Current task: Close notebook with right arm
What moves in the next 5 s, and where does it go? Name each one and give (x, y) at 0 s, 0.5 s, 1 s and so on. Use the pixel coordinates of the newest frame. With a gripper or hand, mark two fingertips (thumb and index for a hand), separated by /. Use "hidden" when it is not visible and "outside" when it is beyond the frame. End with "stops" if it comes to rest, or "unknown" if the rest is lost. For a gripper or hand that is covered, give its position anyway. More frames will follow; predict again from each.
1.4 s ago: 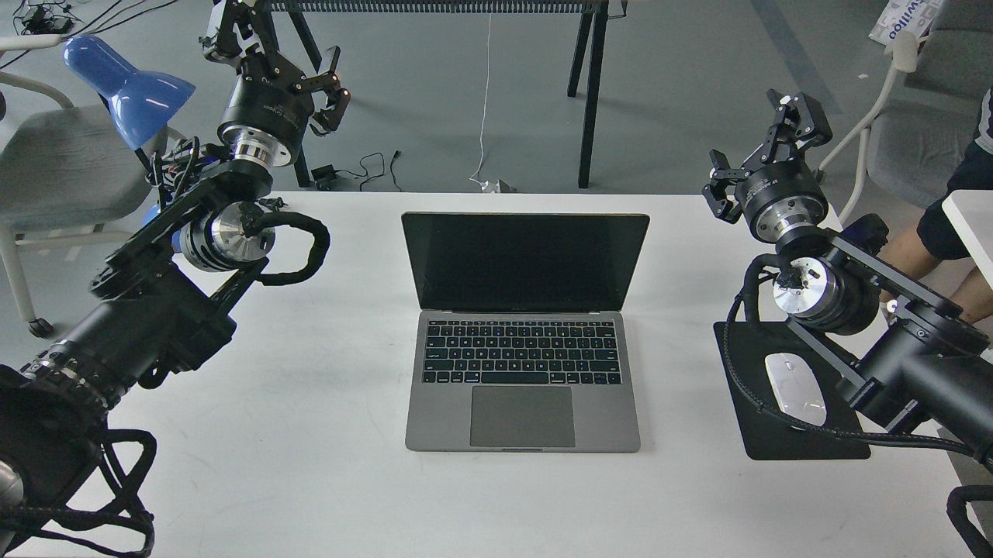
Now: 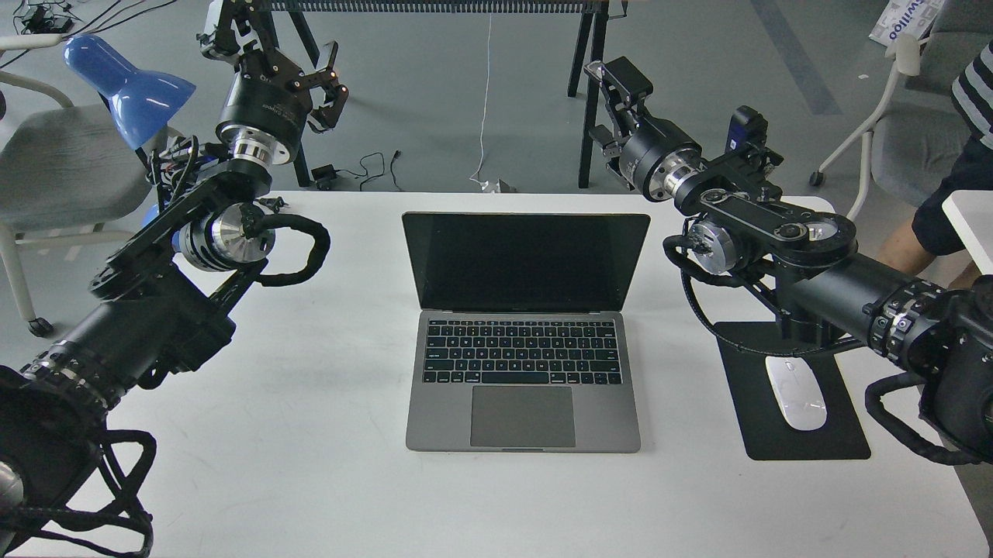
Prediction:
grey laptop: (524, 332) (524, 337) (524, 348) (523, 368) (523, 377) stops
right robot hand: (596, 133)/(591, 67) (575, 167)/(573, 104) (584, 200)/(584, 137) (572, 257)/(573, 195) (565, 326)/(564, 266) (557, 381)/(552, 322) (547, 372)/(541, 314) (600, 208)/(607, 142) (658, 73)/(684, 2) (675, 84)/(714, 9) (684, 94)/(728, 22)
robot's right gripper: (593, 66)/(596, 126) (562, 104)/(563, 164) (593, 133)/(590, 193) (575, 202)/(573, 259) (562, 272)/(562, 327) (553, 329)/(556, 383) (542, 341)/(548, 394) (560, 143)/(556, 205) outside/(698, 36) (716, 15)/(676, 83) (734, 24)/(690, 90)

